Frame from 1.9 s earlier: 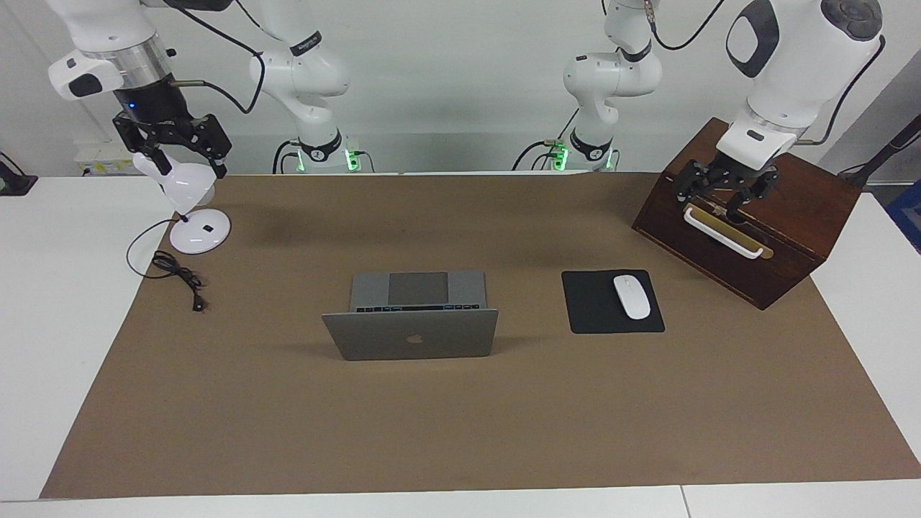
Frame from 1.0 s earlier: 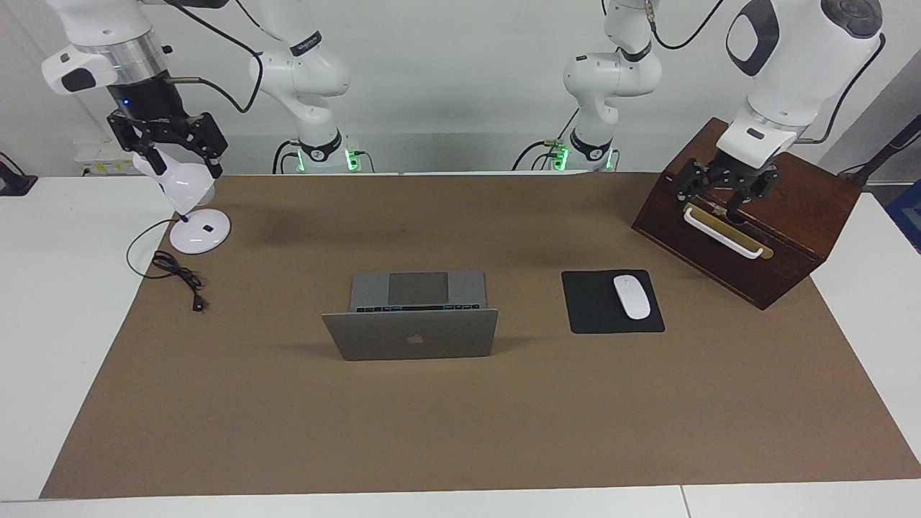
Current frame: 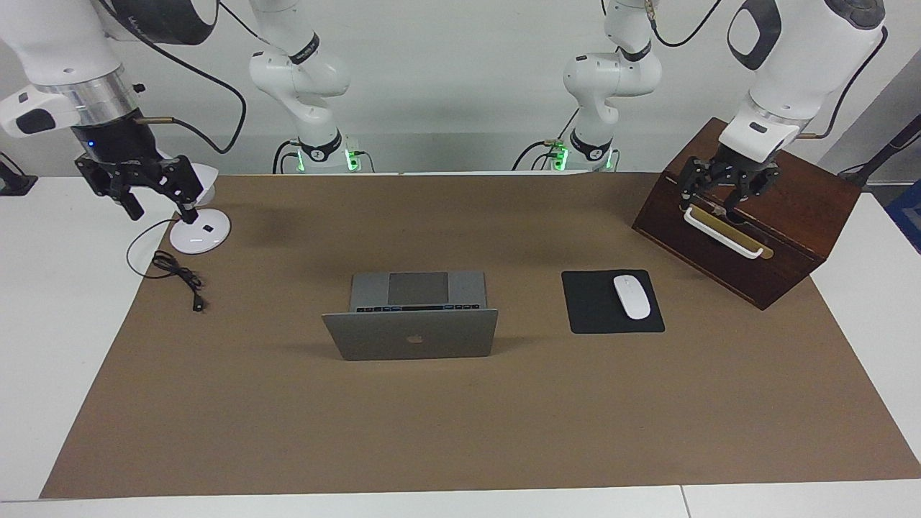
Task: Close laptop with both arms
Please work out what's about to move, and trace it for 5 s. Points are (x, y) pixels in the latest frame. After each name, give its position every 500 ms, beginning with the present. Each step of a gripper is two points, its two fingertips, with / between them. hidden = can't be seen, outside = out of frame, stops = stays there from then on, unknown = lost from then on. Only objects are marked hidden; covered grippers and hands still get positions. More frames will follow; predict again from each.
robot's left gripper: (687, 204)/(728, 206) (705, 209)/(706, 209) (679, 228)/(679, 228) (585, 252)/(585, 252) (523, 252)/(524, 253) (494, 271)/(494, 271) (484, 281)/(484, 281) (479, 288)/(479, 288) stops
robot's right gripper: (139, 217)/(190, 221) (148, 246)/(176, 248) (199, 290)/(200, 290) (280, 328)/(281, 328) (351, 336)/(351, 336) (373, 330)/(373, 330) (373, 332)/(373, 332) (375, 329)/(375, 329) (375, 328)/(376, 328) (383, 324)/(384, 324) (392, 311)/(392, 311)

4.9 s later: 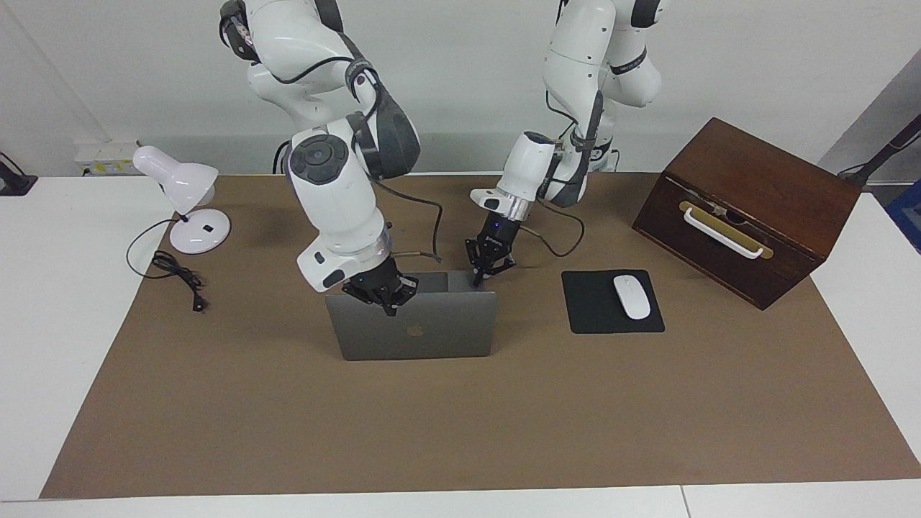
robot's right gripper: (391, 312)/(392, 312) (393, 297)/(393, 297) (394, 287)/(395, 287) (394, 275)/(394, 275) (404, 264)/(404, 264) (404, 262)/(404, 262) (402, 260)/(403, 261) (402, 260)/(402, 260) (404, 262)/(404, 262) (404, 261)/(404, 261) (387, 276)/(388, 276)

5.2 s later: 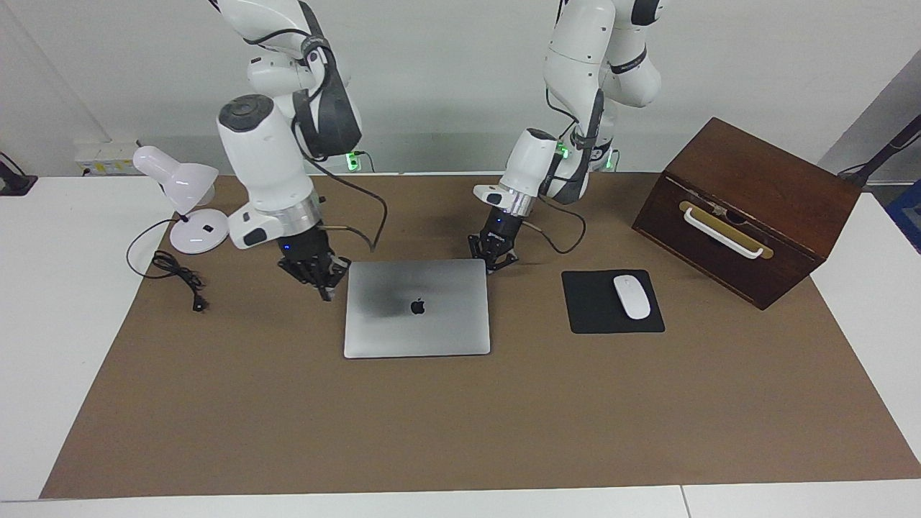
robot's left gripper: (479, 282)/(479, 282) (489, 275)/(489, 276) (520, 253)/(521, 253) (557, 235)/(558, 235) (599, 222)/(600, 222) (650, 205)/(651, 205) (688, 193)/(699, 195) (700, 179)/(750, 184) (724, 180)/(775, 181) (728, 189)/(778, 189) (725, 194)/(774, 193)
robot's right gripper: (330, 297)/(330, 297) (187, 264)/(220, 263) (164, 199)/(222, 199) (184, 197)/(238, 198) (179, 195)/(232, 196) (181, 196)/(232, 199) (187, 191)/(237, 195) stops

